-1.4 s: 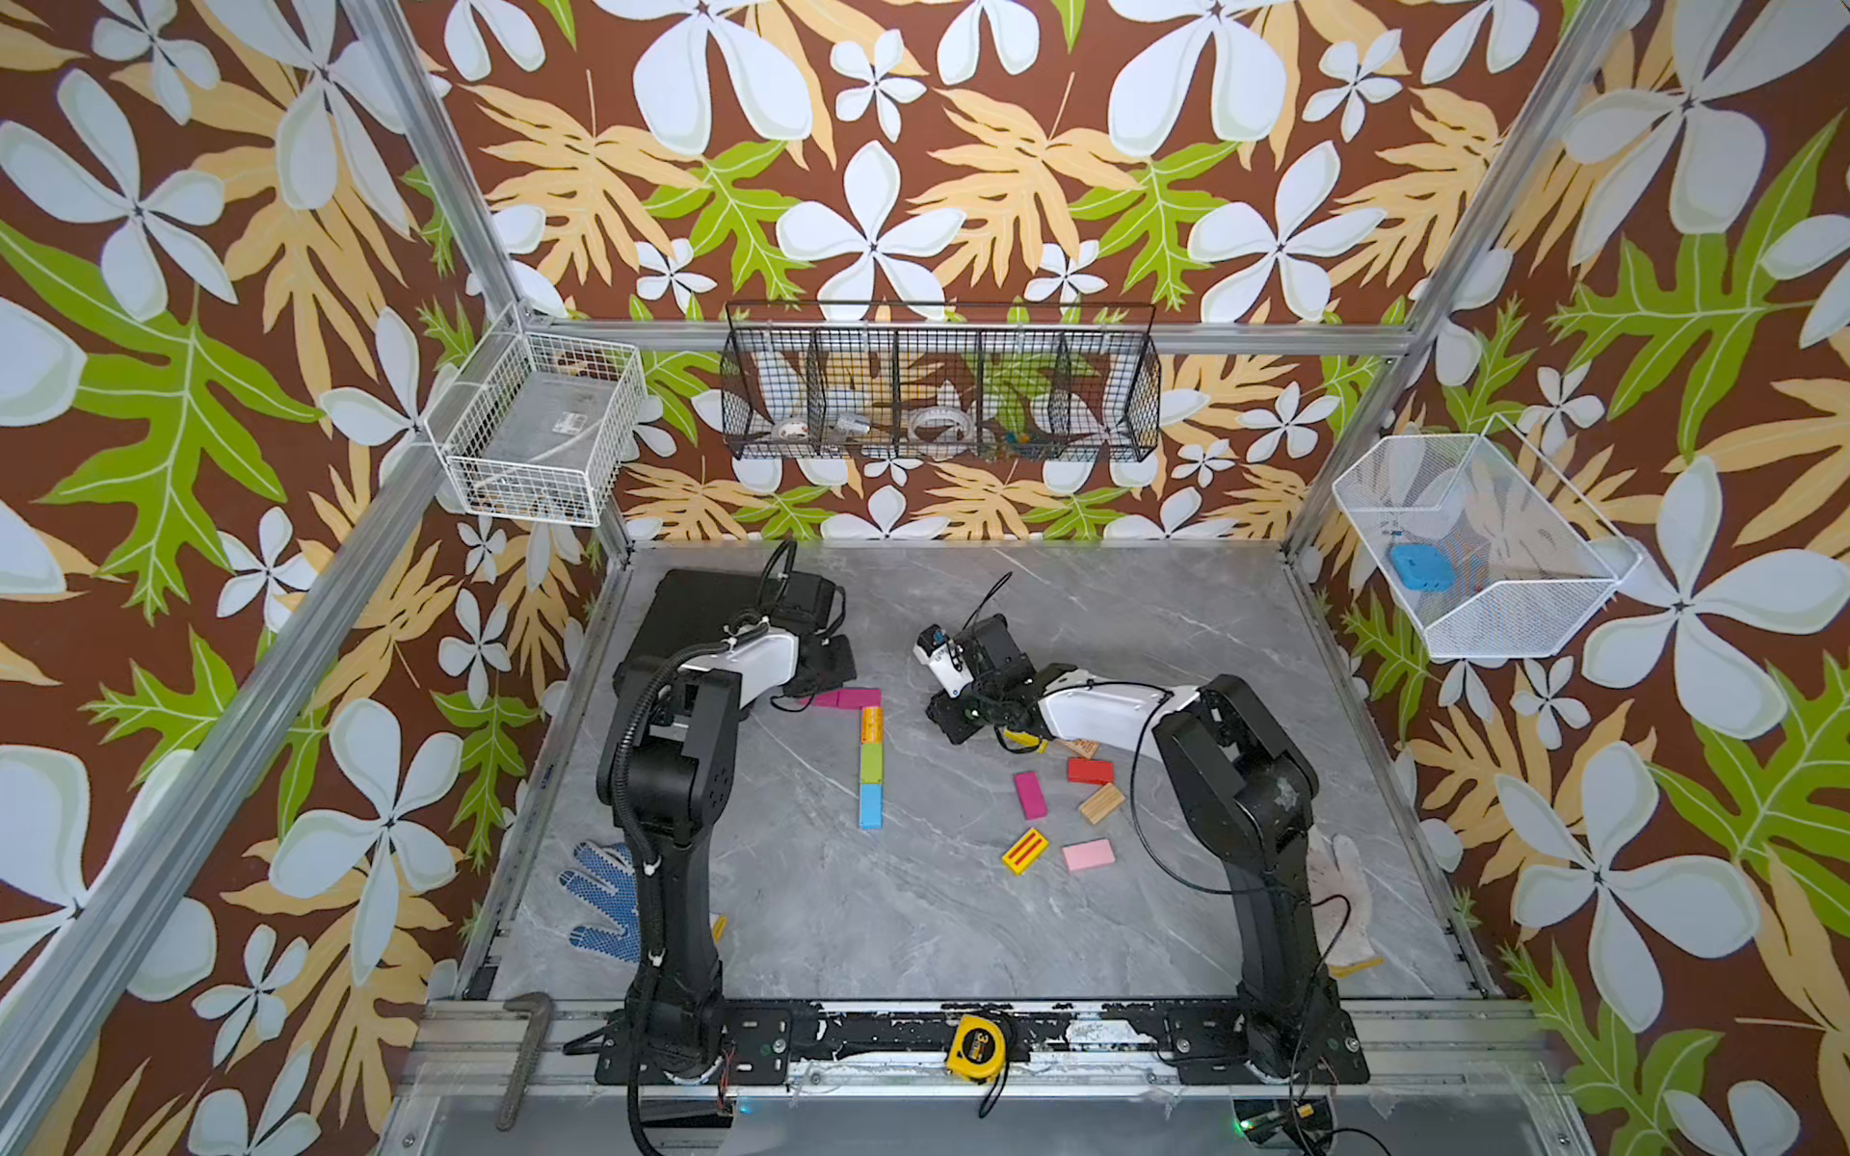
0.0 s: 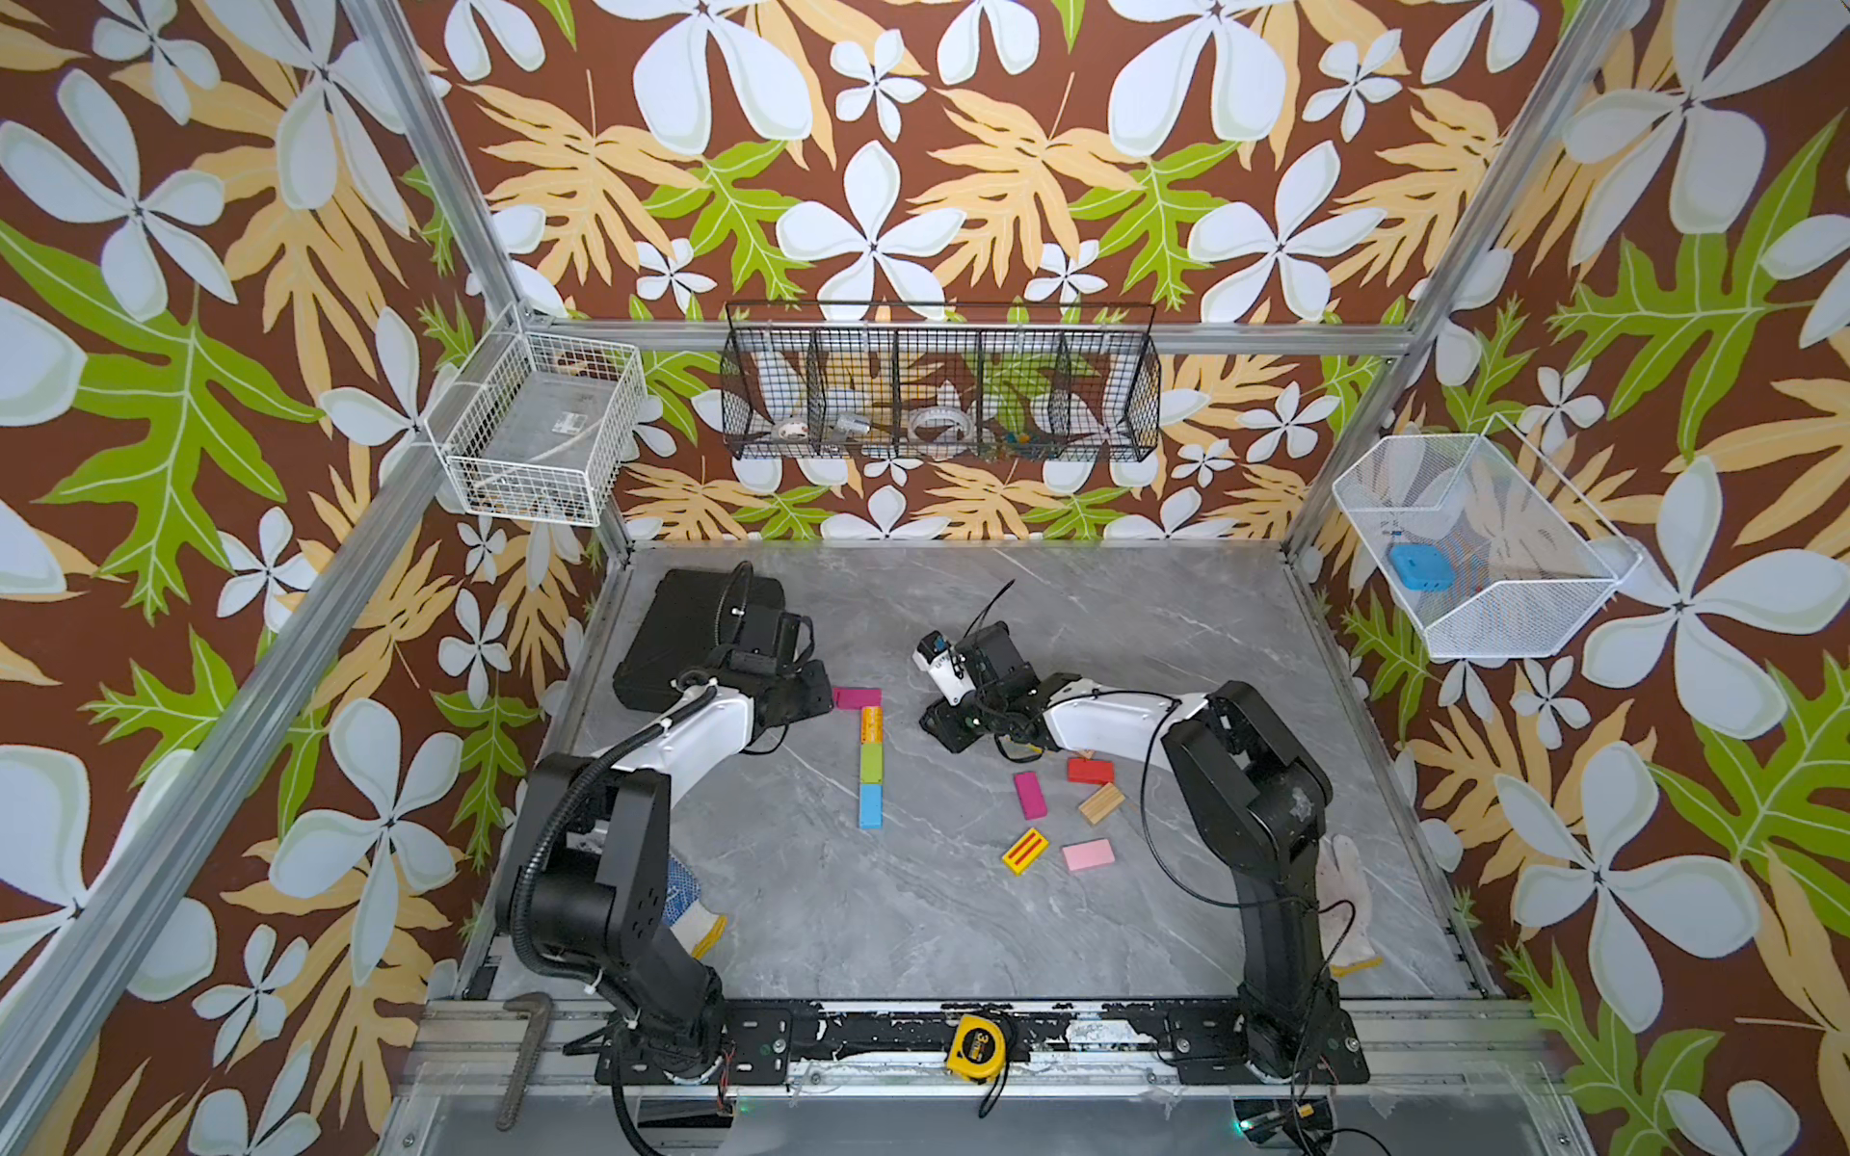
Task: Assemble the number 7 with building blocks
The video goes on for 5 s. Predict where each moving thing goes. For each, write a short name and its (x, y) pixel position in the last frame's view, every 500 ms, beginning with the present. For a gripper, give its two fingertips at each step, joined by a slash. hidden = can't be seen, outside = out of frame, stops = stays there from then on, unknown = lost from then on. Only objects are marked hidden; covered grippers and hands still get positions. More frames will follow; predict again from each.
robot's left gripper: (801, 697)/(827, 689) (786, 763)/(833, 746) (761, 768)/(824, 742) (755, 745)/(817, 717) (796, 678)/(819, 669) (785, 671)/(795, 668) (785, 683)/(789, 681) stops
robot's right gripper: (921, 724)/(940, 711) (916, 780)/(944, 756) (905, 847)/(943, 797) (891, 810)/(933, 760) (907, 758)/(954, 721) (930, 747)/(978, 713) (937, 747)/(985, 713) (942, 748)/(990, 714) (944, 748)/(992, 714) (922, 721)/(969, 693) (914, 709)/(961, 687)

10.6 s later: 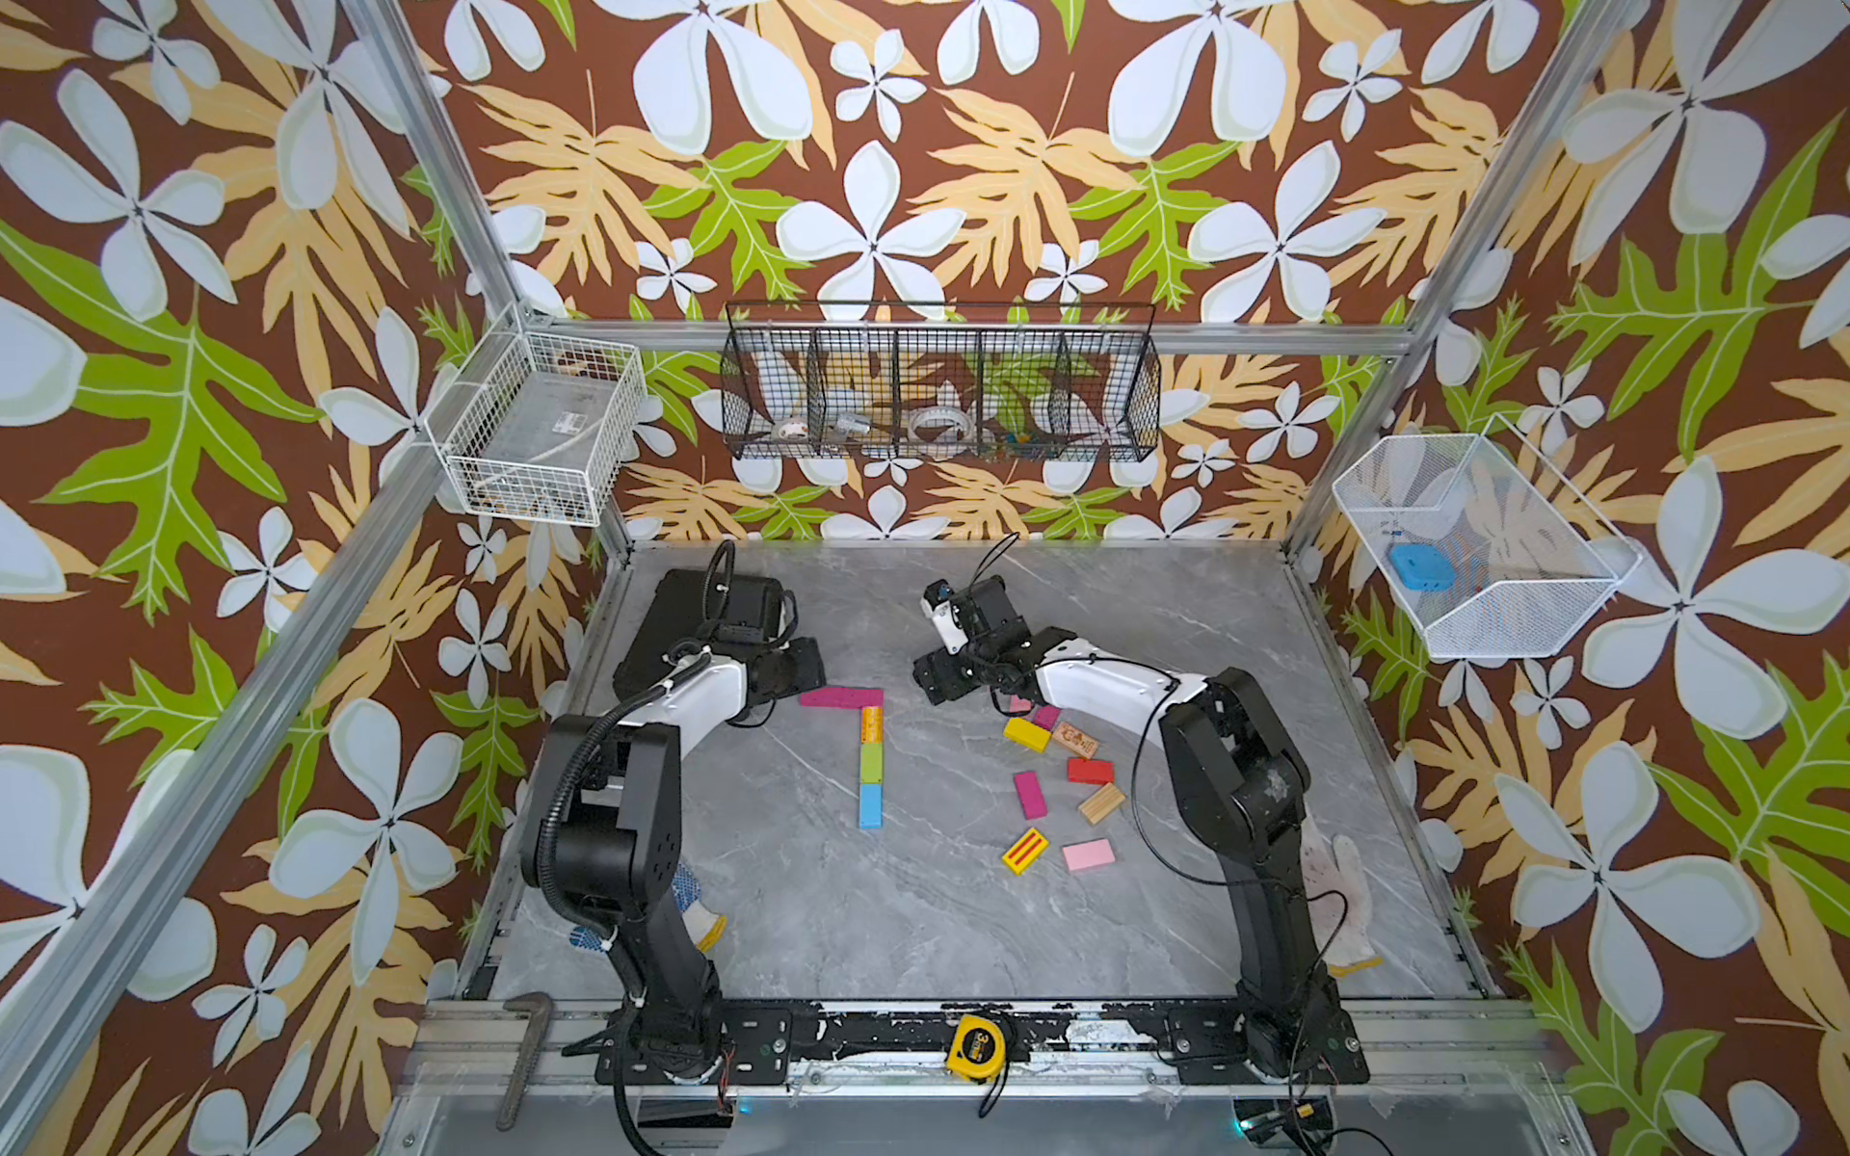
robot's left gripper: (786, 678)/(823, 667) (818, 688)/(877, 676) (827, 696)/(883, 693) (823, 704)/(881, 710) (816, 710)/(876, 720) (811, 708)/(873, 717) stops
robot's right gripper: (916, 675)/(963, 651) (973, 663)/(1019, 638) (971, 673)/(1002, 653) (984, 692)/(994, 682) (948, 704)/(953, 691) (937, 716)/(937, 702) (935, 721)/(933, 695) (950, 672)/(975, 643) (1019, 684)/(1058, 677) (1007, 677)/(1041, 671) (1012, 693)/(1043, 689)

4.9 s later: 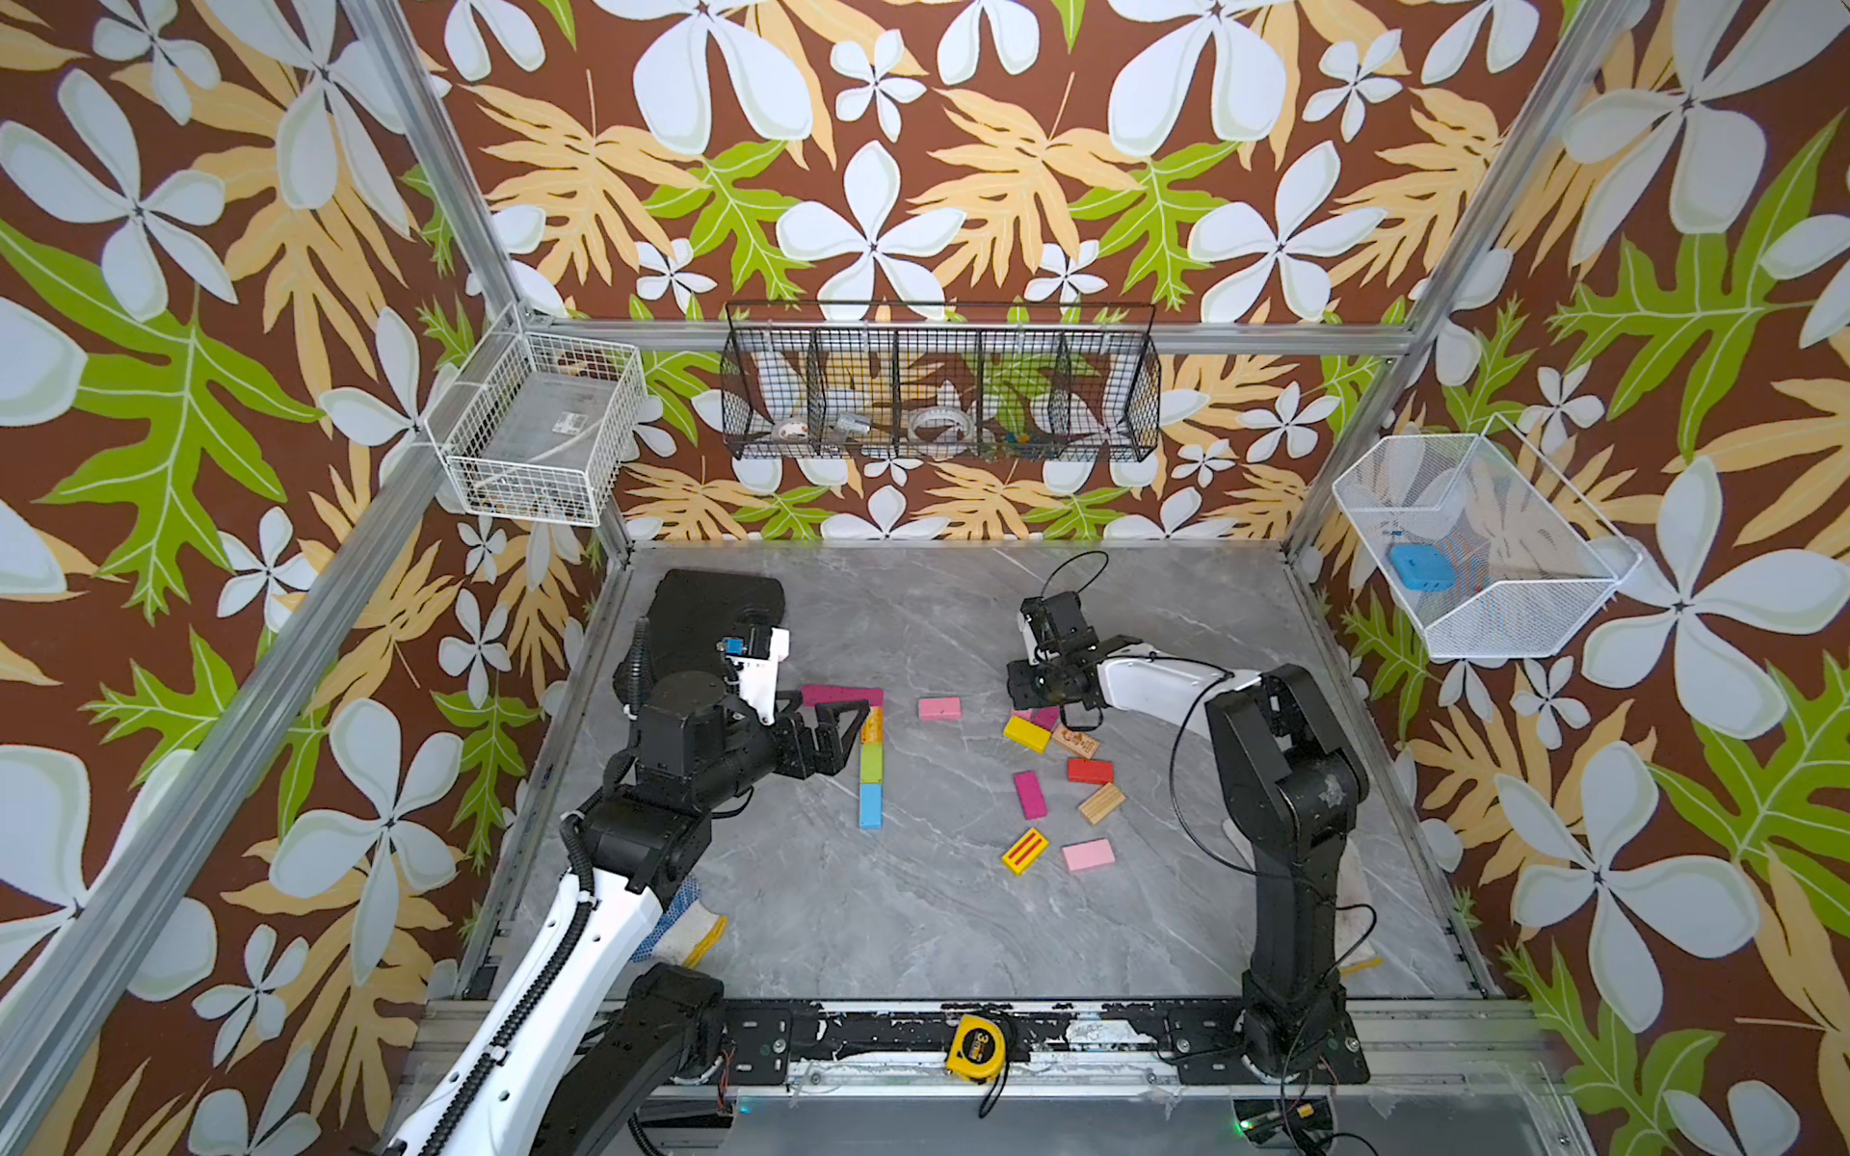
pink block: (1026, 699) hidden hidden (986, 705) stops
robot's right gripper: (1009, 687)/(1040, 683) (1005, 696)/(1019, 692) (998, 703)/(1006, 692) (985, 719)/(986, 706) (976, 718)/(974, 704) (972, 717)/(970, 703) (971, 716)/(970, 703) (968, 717)/(968, 703) (968, 717)/(968, 703) (971, 726)/(970, 698) (992, 711)/(995, 675)

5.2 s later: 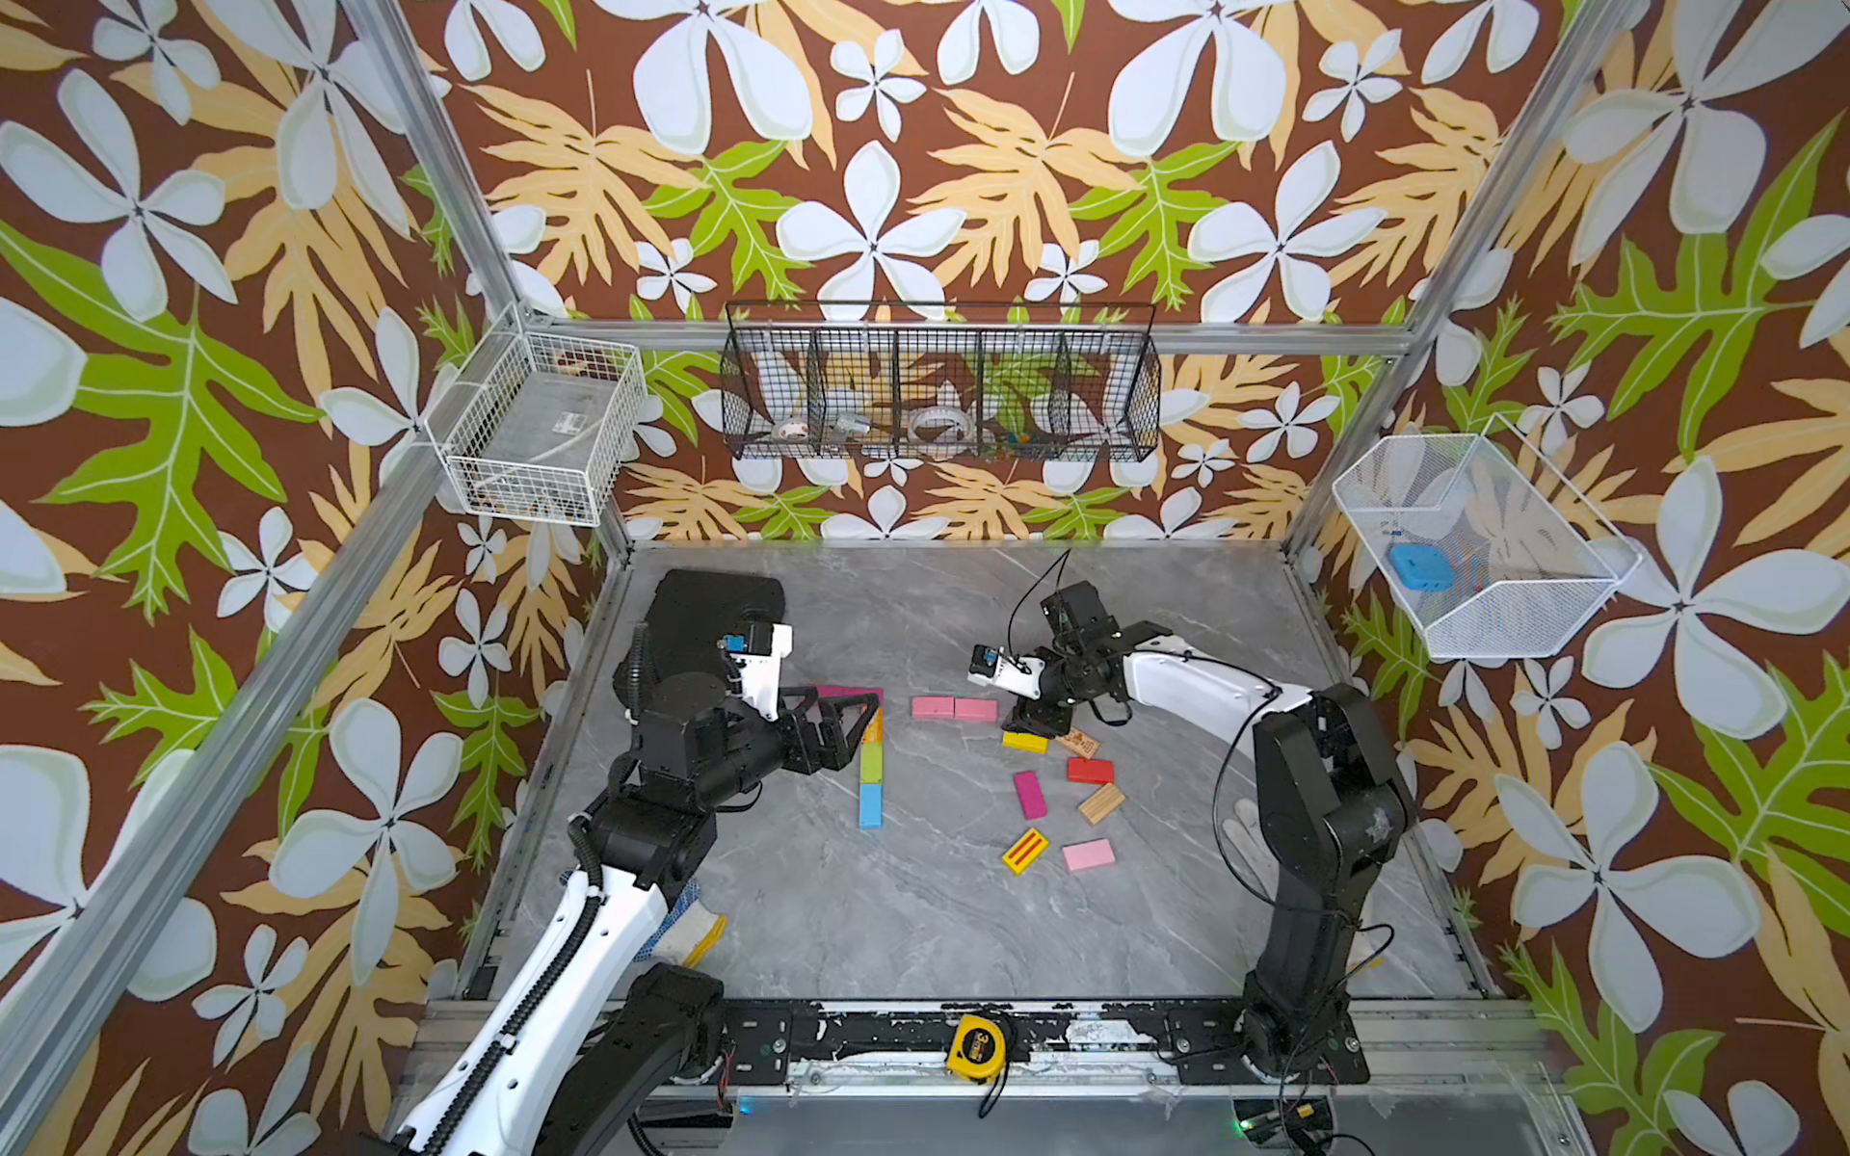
yellow block: (1026, 737) (1023, 737) (1023, 740) (1020, 749) (1009, 739) (999, 746) stops
robot's left gripper: (817, 691)/(875, 699) (826, 689)/(881, 697) (824, 690)/(879, 699) (826, 699)/(879, 704) (827, 702)/(879, 704) (833, 701)/(883, 701) (834, 699)/(884, 699) (886, 725)/(930, 727) (941, 750)/(960, 751) stops
robot's right gripper: (1004, 727)/(1010, 693) (1016, 752)/(1026, 721) (1016, 751)/(1025, 726) (1020, 761)/(1028, 744) (1012, 740)/(1024, 731) (991, 758)/(1007, 757) (978, 744)/(1004, 745) (1007, 742)/(1040, 736) (1005, 786)/(1027, 772) (986, 775)/(1003, 760) (984, 770)/(998, 756)

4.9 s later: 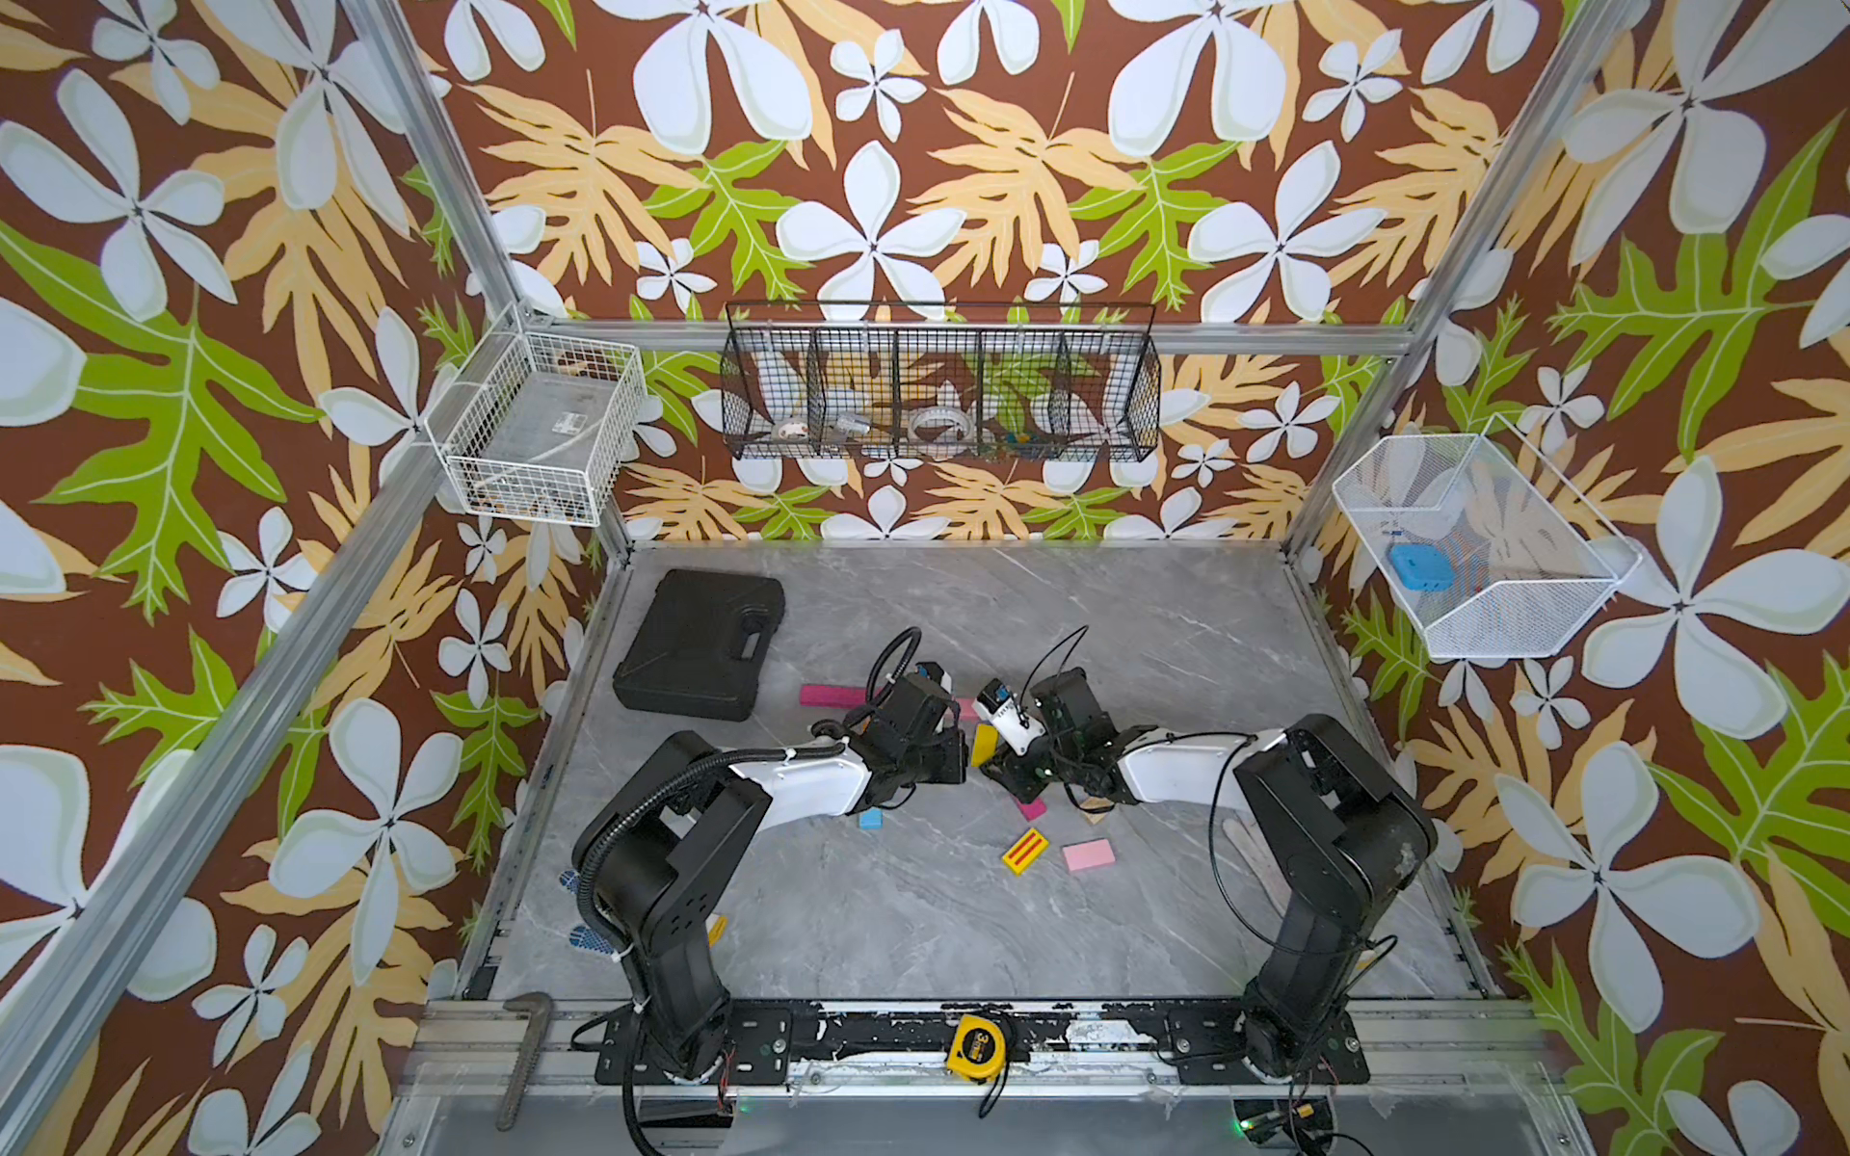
magenta block: (1026, 798) (1026, 798) (1026, 798) (1026, 799) (1024, 799) (1016, 801) (1004, 800) (1000, 798) (997, 796) stops
robot's left gripper: (952, 752)/(968, 753) (952, 750)/(965, 751) (952, 752)/(964, 752) (948, 752)/(962, 753) (938, 751)/(959, 753) (933, 758)/(959, 760) (921, 765)/(954, 768) stops
robot's right gripper: (984, 770)/(998, 757) (989, 770)/(1003, 756) (996, 764)/(1012, 752) (1000, 771)/(1021, 755) (1013, 802)/(1036, 788) (1007, 813)/(1022, 804) (992, 801)/(1009, 796) (1007, 821)/(1029, 809) (1008, 826)/(1022, 816) (991, 823)/(1003, 813) (992, 816)/(1004, 807)

